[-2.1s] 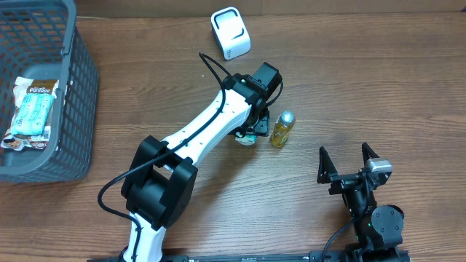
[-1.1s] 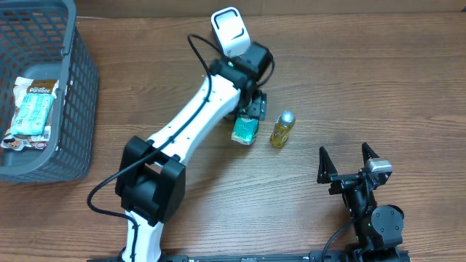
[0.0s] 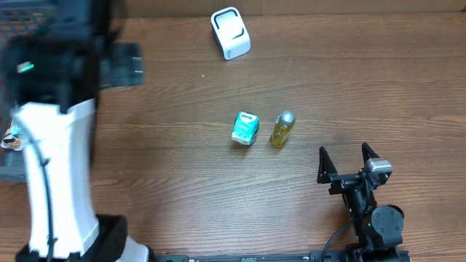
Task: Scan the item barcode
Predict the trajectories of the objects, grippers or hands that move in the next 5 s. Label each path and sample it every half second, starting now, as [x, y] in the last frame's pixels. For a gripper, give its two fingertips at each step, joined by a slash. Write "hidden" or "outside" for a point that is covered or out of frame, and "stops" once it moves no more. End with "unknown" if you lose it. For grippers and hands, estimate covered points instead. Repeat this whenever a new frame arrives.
brown and cream snack pouch: [31, 114] [31, 114] [31, 114] [31, 114] [31, 114] [31, 114] [31, 114] [30, 109] [21, 83] [21, 64] [77, 79]
flat light teal packet: hidden [32, 114] [32, 114] [32, 114] [32, 114] [32, 114] hidden [29, 109] [12, 86] [12, 70] [60, 86]
robot's left gripper: [77, 72]/[130, 67] outside outside/[18, 86] [7, 115]/[47, 103] [19, 113]/[57, 105] [24, 117]/[61, 110] [32, 122]/[50, 119] [46, 116]/[50, 115] [10, 82]/[14, 81] [16, 65]/[20, 64] [71, 87]/[74, 86]

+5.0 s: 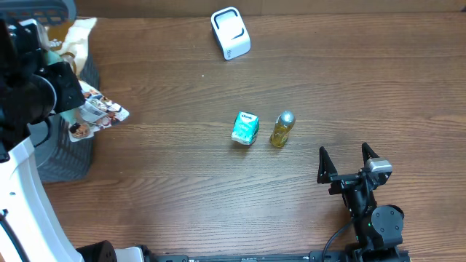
brown and cream snack pouch: [77, 79] [116, 101] [155, 124] [186, 145] [186, 152] [186, 151] [181, 156] [178, 156] stops
flat light teal packet: [60, 86] [103, 106] [147, 126] [182, 144] [182, 151] stops
robot's left gripper: [71, 87]/[74, 86] [111, 95]/[114, 95] [161, 119]/[165, 119] [180, 145]/[183, 145] [179, 153]/[183, 153] [179, 151]/[183, 151] [180, 158]/[186, 158] [172, 159]/[202, 160] [169, 126]/[201, 125] [100, 105]/[140, 91] [89, 108]/[129, 92]

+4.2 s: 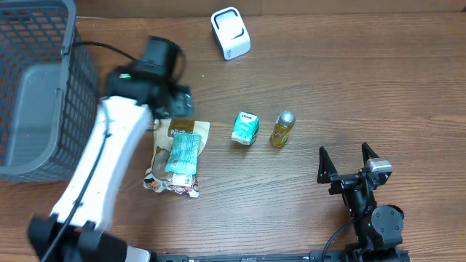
robot's left gripper: [147, 111]/[182, 105] [89, 108]/[129, 92] stops

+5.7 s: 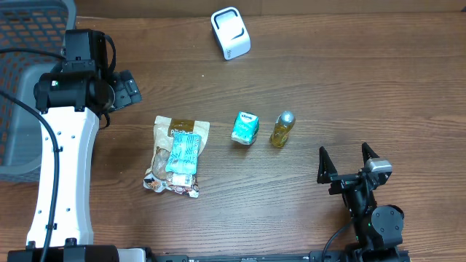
robot's right gripper: [324, 149]/[362, 144] [324, 149]/[362, 144] [324, 149]/[362, 144] [324, 149]/[362, 144] [324, 149]/[362, 144] [324, 149]/[362, 144] [324, 149]/[362, 144] [317, 151]/[350, 145] [332, 148]/[365, 142] [323, 120]/[357, 118] [303, 120]/[314, 118]

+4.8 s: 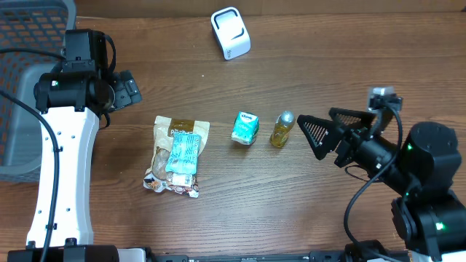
robot's right gripper: [302, 119]/[327, 111] [304, 122]/[311, 123] [259, 123]/[275, 124] [214, 129]/[251, 126] [238, 117]/[251, 119] [245, 121]/[260, 125] [245, 128]/[258, 133] stops

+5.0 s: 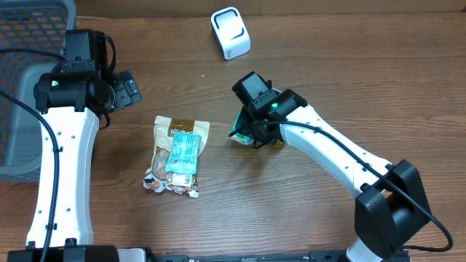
robot's right gripper: [245, 128]/[257, 132] [245, 129]/[257, 133] [246, 129]/[256, 133] [248, 129]/[255, 132] [248, 130]/[256, 133] [247, 129]/[257, 133] [248, 129]/[257, 132] [249, 129]/[256, 132] [254, 131]/[254, 131] [256, 130]/[256, 130] [254, 126]/[254, 126]

